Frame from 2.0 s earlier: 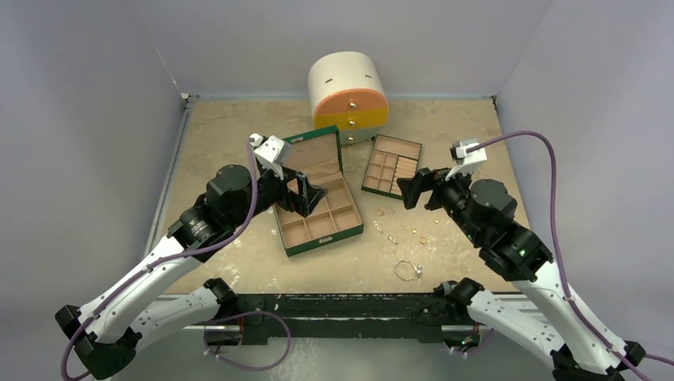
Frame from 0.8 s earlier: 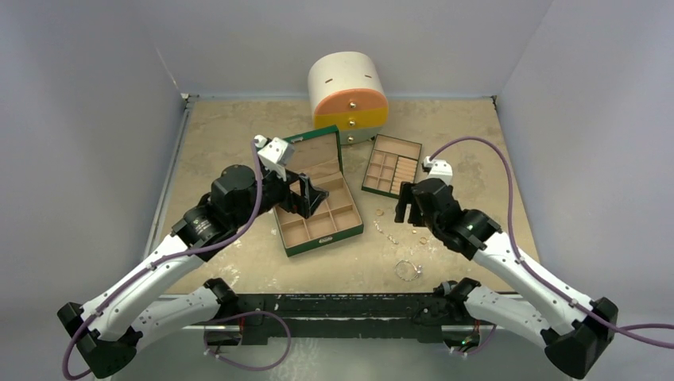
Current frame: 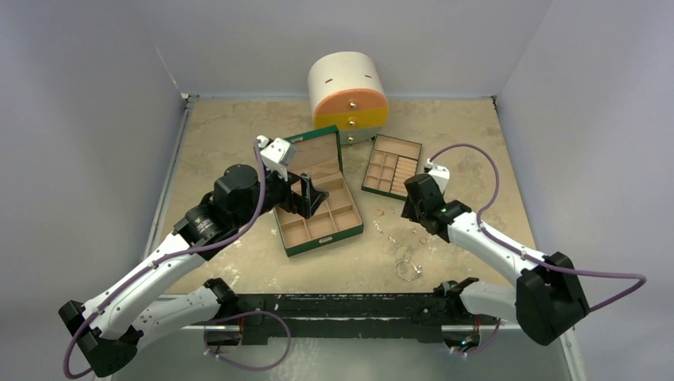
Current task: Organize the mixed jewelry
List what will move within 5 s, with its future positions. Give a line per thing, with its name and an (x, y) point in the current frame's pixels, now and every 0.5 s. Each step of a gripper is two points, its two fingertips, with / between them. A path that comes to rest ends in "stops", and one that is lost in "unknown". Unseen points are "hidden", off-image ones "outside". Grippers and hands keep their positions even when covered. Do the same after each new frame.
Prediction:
thin silver bracelet: (408, 270) (408, 270) (408, 270) (408, 270) (408, 270) (408, 270) (406, 270) (401, 264) (395, 245) (383, 221) (354, 204)
robot's left gripper: (300, 177)/(328, 193) (298, 176)/(326, 191) (295, 174)/(323, 189) (295, 174)/(324, 189) (295, 175)/(324, 189) (295, 175)/(323, 190) (294, 176)/(323, 191) (294, 177)/(323, 191) (294, 177)/(323, 191) (288, 174)/(318, 188) (279, 170)/(310, 182)
robot's right gripper: (408, 209)/(421, 212) (405, 191)/(417, 194) (395, 184)/(406, 187) (399, 224)/(410, 227) (409, 249)/(420, 254) (411, 262)/(423, 268) (409, 266)/(421, 272) (409, 269)/(415, 273) (409, 263)/(411, 264) (395, 222)/(398, 223) (358, 196)/(361, 196)

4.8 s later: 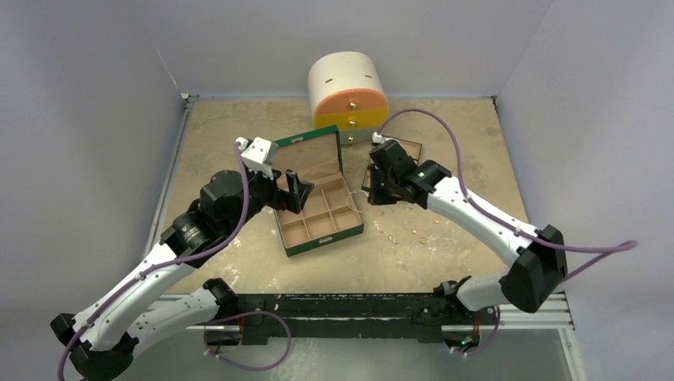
thin silver bracelet: (360, 201) (343, 209) (345, 215) (347, 219) stops
robot's right gripper: (371, 200)/(374, 199) (353, 206)/(355, 205) (351, 212)/(353, 212) (350, 213)/(357, 210) (346, 212)/(357, 208) (329, 209)/(331, 209) (333, 216)/(333, 216) (338, 215)/(338, 215) stops

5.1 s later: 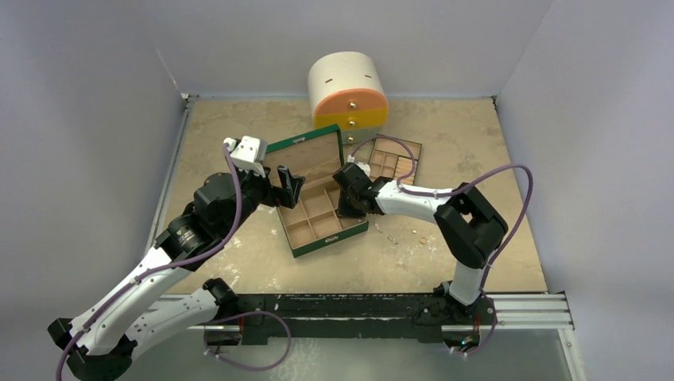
robot's right gripper: (342, 214)/(342, 214) (342, 212)/(342, 212) (352, 172)/(357, 172) (394, 153)/(401, 151) (394, 150)/(407, 146) (394, 147)/(406, 144) (390, 145)/(401, 149) (382, 145)/(390, 152) (371, 147)/(379, 154) (370, 152)/(376, 157) (371, 154)/(374, 156)

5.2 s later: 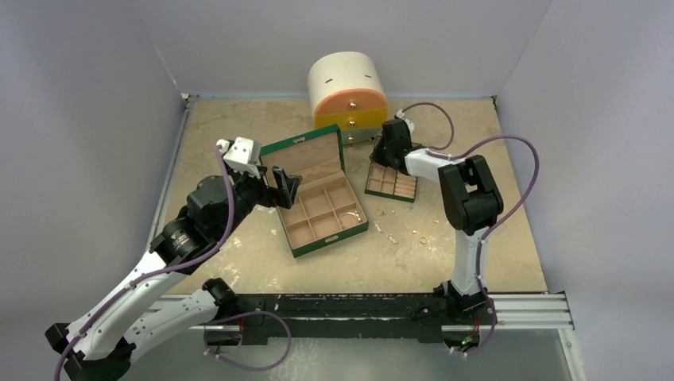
green divided insert tray: (394, 169) (403, 165) (405, 164) (380, 168) (340, 181) (324, 193) (320, 201) (320, 204) (321, 210) stops
robot's left gripper: (267, 167)/(300, 176) (267, 167)/(300, 176) (265, 166)/(298, 175) (250, 164)/(285, 169) (231, 165)/(267, 165) stops
robot's right gripper: (373, 156)/(373, 157) (382, 149)/(382, 149) (391, 150)/(391, 150) (358, 173)/(358, 173) (336, 210)/(336, 210) (327, 220)/(327, 220) (322, 225)/(322, 225) (322, 227)/(322, 227) (323, 233)/(323, 233) (326, 237)/(324, 232) (325, 222)/(325, 217)

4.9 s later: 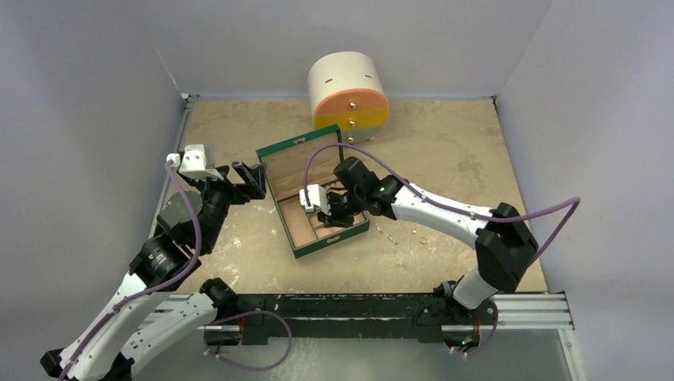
small gold earring: (414, 232) (414, 232) (414, 232) hidden hidden hidden hidden hidden hidden hidden (352, 205)
robot's right gripper: (325, 225)/(324, 220) (353, 192)/(356, 188) (402, 216)/(409, 216) (409, 221)/(416, 222) (412, 224)/(416, 225) (415, 224)/(415, 224) (405, 204)/(405, 204) (359, 192)/(359, 192) (351, 198)/(351, 198) (349, 197)/(355, 196) (377, 191)/(386, 192)

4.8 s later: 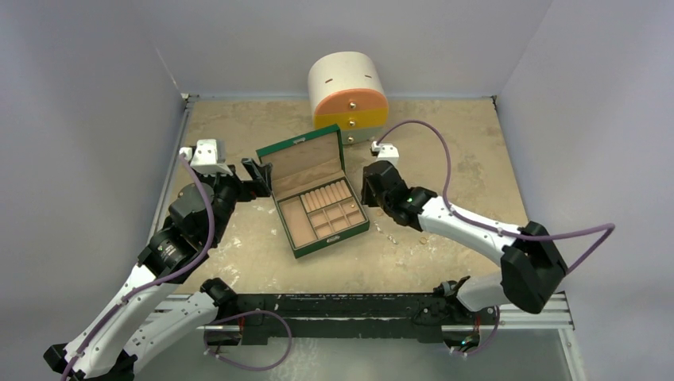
robot's right gripper: (363, 191)/(371, 190) (407, 198)/(417, 200) (431, 209)/(440, 213) (432, 216)/(439, 220) (434, 217)/(437, 219) (436, 218)/(436, 218) (425, 205)/(425, 205) (385, 203)/(385, 203) (355, 202)/(355, 202) (343, 208)/(343, 208) (345, 203)/(347, 202)

